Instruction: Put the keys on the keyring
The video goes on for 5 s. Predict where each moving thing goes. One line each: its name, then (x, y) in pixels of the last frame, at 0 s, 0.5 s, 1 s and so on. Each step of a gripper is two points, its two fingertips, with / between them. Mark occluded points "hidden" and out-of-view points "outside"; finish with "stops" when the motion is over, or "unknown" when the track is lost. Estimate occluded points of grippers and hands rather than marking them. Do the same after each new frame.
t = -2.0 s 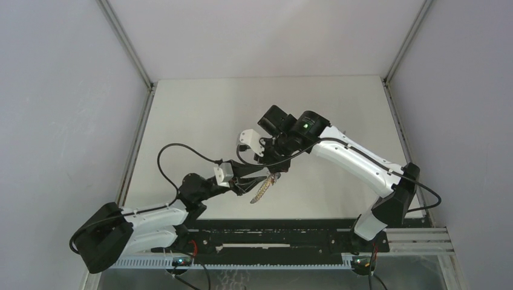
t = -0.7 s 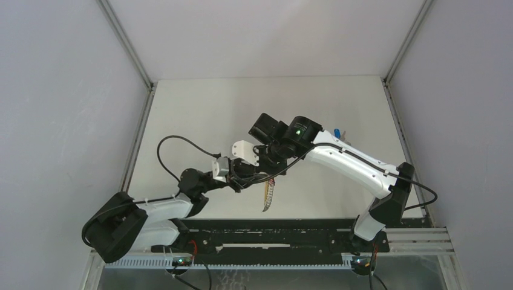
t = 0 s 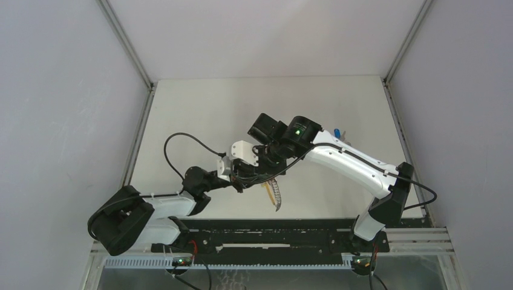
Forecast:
large metal keyring with yellow grip and attached keys: (272, 190) (273, 189) (271, 181) (268, 181) (265, 181) (263, 181) (262, 179) (261, 179) (253, 180) (253, 177) (251, 171)
robot's left gripper: (268, 172)/(269, 174) (269, 174)/(269, 174) (267, 167)/(267, 167) (264, 166)/(264, 166) (262, 166)/(262, 166) (259, 166)/(259, 166) (259, 164)/(259, 164) (257, 163)/(257, 163) (255, 162)/(255, 162) (254, 160)/(254, 160) (252, 155)/(252, 155)
robot's right gripper: (270, 174)/(270, 173) (269, 174)/(269, 174) (274, 168)/(275, 160) (276, 165)/(276, 157) (268, 163)/(267, 157) (265, 165)/(264, 161) (264, 163)/(264, 163) (259, 160)/(259, 160) (257, 165)/(257, 165) (261, 162)/(261, 162) (267, 167)/(267, 164)

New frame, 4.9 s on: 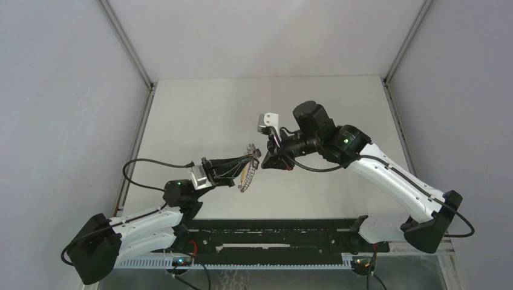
large metal keyring with yellow grip and attached keys: (249, 169) (256, 174) (261, 179) (259, 179) (261, 180) (261, 184) (265, 189) (268, 191) stops
robot's left gripper: (252, 155)/(252, 155) (252, 158)/(252, 158) (255, 162)/(255, 162) (255, 163)/(255, 163) (254, 162)/(255, 163) (250, 170)/(253, 181) (258, 178)/(260, 186) (261, 178)/(262, 182) stops
robot's right gripper: (262, 166)/(262, 165) (267, 157)/(268, 150) (260, 161)/(259, 153) (258, 164)/(257, 159) (258, 164)/(258, 163) (264, 169)/(264, 169) (267, 175)/(267, 174) (266, 177)/(266, 177) stops

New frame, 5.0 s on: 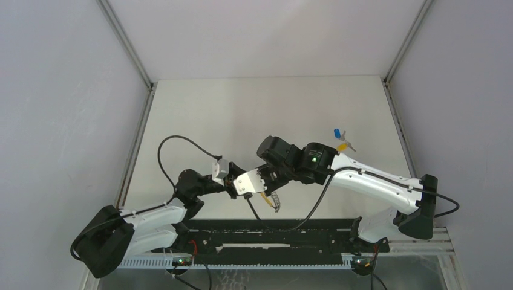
large metal keyring with yellow grip and attached keys: (269, 195) (269, 194) (259, 191) (260, 185) (258, 184) (256, 183) (256, 183) (256, 184) (255, 185) stops
robot's left gripper: (263, 178)/(264, 182) (263, 179)/(263, 179) (260, 174)/(260, 174) (258, 170)/(258, 170) (256, 168)/(256, 168) (254, 167)/(254, 167) (254, 167)/(254, 167) (253, 168)/(253, 168) (253, 170)/(253, 170) (251, 170)/(251, 170) (249, 169)/(249, 169)
robot's right gripper: (264, 179)/(263, 179) (263, 179)/(263, 178) (263, 177)/(262, 172) (269, 167)/(270, 160) (260, 167)/(261, 162) (258, 167)/(259, 164) (259, 166)/(259, 165) (259, 164)/(259, 164) (258, 167)/(258, 166) (262, 172)/(262, 171) (267, 170)/(268, 165)

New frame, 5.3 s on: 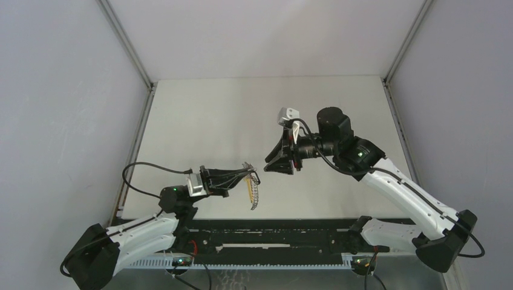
large metal keyring with yellow grip and attached keys: (252, 185) (252, 187) (252, 187) (252, 186) (251, 187) (252, 187) (252, 188) (253, 189) (254, 189) (260, 185) (268, 185)
robot's left gripper: (249, 169)/(249, 169) (250, 171)/(250, 171) (250, 171)/(250, 171) (249, 170)/(249, 170) (249, 170)/(249, 170) (250, 171)/(250, 171) (249, 172)/(249, 172) (250, 173)/(250, 173) (251, 172)/(251, 172) (250, 169)/(252, 174) (257, 170)/(260, 177)
robot's right gripper: (265, 167)/(265, 160) (257, 167)/(257, 161) (255, 171)/(255, 168) (254, 171)/(253, 170) (255, 170)/(255, 170) (255, 171)/(255, 171) (265, 169)/(264, 160) (255, 176)/(253, 169) (251, 175)/(250, 173) (259, 166)/(259, 165) (273, 175)/(273, 175)

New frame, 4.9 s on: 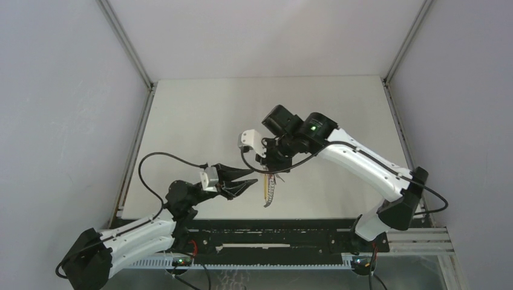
large metal keyring with yellow grip and attached keys: (269, 183) (265, 188) (267, 193) (270, 194) (273, 193) (273, 189) (265, 179) (263, 178) stops
robot's left gripper: (254, 170)/(257, 178) (265, 174)/(266, 181) (266, 175)/(267, 180) (268, 177)/(269, 181) (269, 179)/(269, 180) (268, 174)/(268, 174) (260, 164)/(260, 164) (257, 163)/(257, 163) stops
robot's right gripper: (271, 172)/(271, 171) (273, 177)/(273, 177) (272, 180)/(272, 180) (271, 180)/(271, 180) (270, 180)/(270, 180) (268, 179)/(267, 171) (276, 165)/(277, 157) (262, 160)/(263, 154) stops

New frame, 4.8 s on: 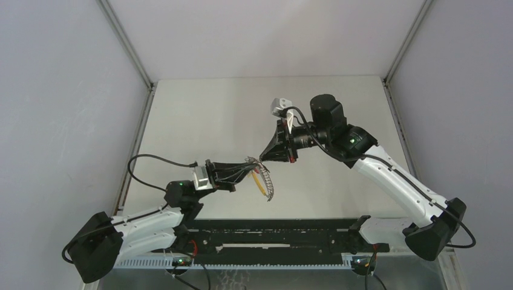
robot's right gripper: (260, 157)/(260, 157) (260, 160)/(260, 160) (263, 163)/(264, 160) (264, 162)/(264, 153) (259, 162)/(258, 158) (258, 161)/(258, 161) (258, 165)/(258, 165) (254, 170)/(254, 169) (272, 176)/(270, 167) (259, 166)/(258, 160) (254, 174)/(252, 168)

